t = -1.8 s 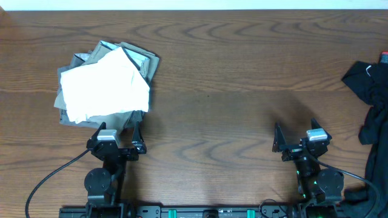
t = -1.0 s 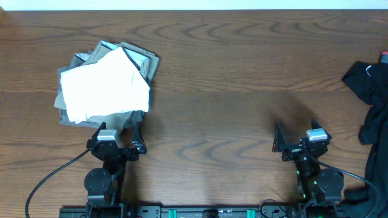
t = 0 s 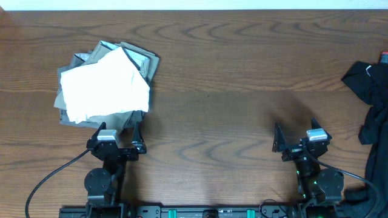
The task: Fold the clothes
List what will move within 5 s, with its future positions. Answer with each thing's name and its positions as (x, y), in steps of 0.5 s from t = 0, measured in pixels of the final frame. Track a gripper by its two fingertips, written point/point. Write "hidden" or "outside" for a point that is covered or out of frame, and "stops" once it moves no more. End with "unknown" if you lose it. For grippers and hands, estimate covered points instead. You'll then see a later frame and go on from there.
black shirt with white logo: (373, 115) (373, 115) (373, 115) hidden hidden (373, 115) (372, 114) (348, 112) (318, 110) (286, 107) (270, 105)
robot's left gripper: (104, 122)/(136, 123) (104, 122)/(136, 123) (113, 121)/(143, 125) (109, 96)/(140, 97) (111, 68)/(142, 65) (115, 69)/(146, 66) stops
robot's right gripper: (276, 123)/(309, 119) (276, 123)/(309, 119) (271, 123)/(302, 115) (275, 97)/(306, 95) (274, 63)/(303, 67) (339, 53)/(364, 68) (344, 74)/(364, 85) (347, 81)/(347, 81) (291, 48)/(291, 48) (206, 72)/(211, 69) (278, 47)/(298, 52)

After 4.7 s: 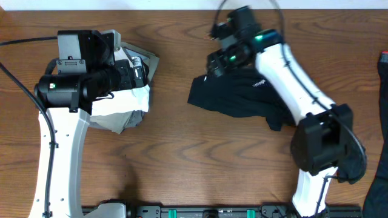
black shirt with white logo: (270, 105) (270, 105) (270, 105) (270, 103) (281, 76) (278, 76) (273, 75) (265, 71) (258, 75) (241, 96) (237, 101)
robot's left gripper: (116, 70)/(146, 67) (116, 70)/(146, 68) (116, 71)/(146, 68) (116, 71)/(146, 68) (116, 71)/(146, 68) (116, 70)/(146, 68) (123, 71)/(154, 70) (123, 70)/(153, 70) (123, 70)/(153, 70) (123, 75)/(153, 75) (146, 98)/(175, 102)
robot's right gripper: (213, 64)/(232, 57) (302, 56)/(319, 66) (298, 75)/(309, 83) (291, 71)/(291, 71) outside (295, 6)/(308, 13) (253, 74)/(268, 74) (256, 109)/(273, 105) (234, 114)/(234, 114) (191, 106)/(199, 95) (239, 86)/(258, 85)

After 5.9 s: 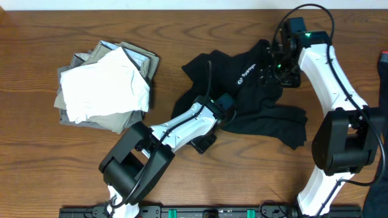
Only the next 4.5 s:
black shirt with white logo: (242, 96) (239, 97) (236, 99) (234, 99) (238, 95) (234, 96) stops
robot's left gripper: (188, 135)/(200, 147) (188, 130)/(188, 131) (162, 90)/(163, 91) (153, 80)/(154, 80) (148, 73)/(149, 74) (148, 71)/(149, 71) (149, 67)/(150, 68) stops
robot's right gripper: (259, 84)/(279, 86) (273, 82)/(294, 86) (255, 89)/(275, 89) (248, 112)/(263, 111) (270, 105)/(273, 105) (268, 103)/(281, 107) (228, 127)/(241, 120) (231, 148)/(244, 142) (242, 133)/(245, 132) (237, 129)/(251, 124)

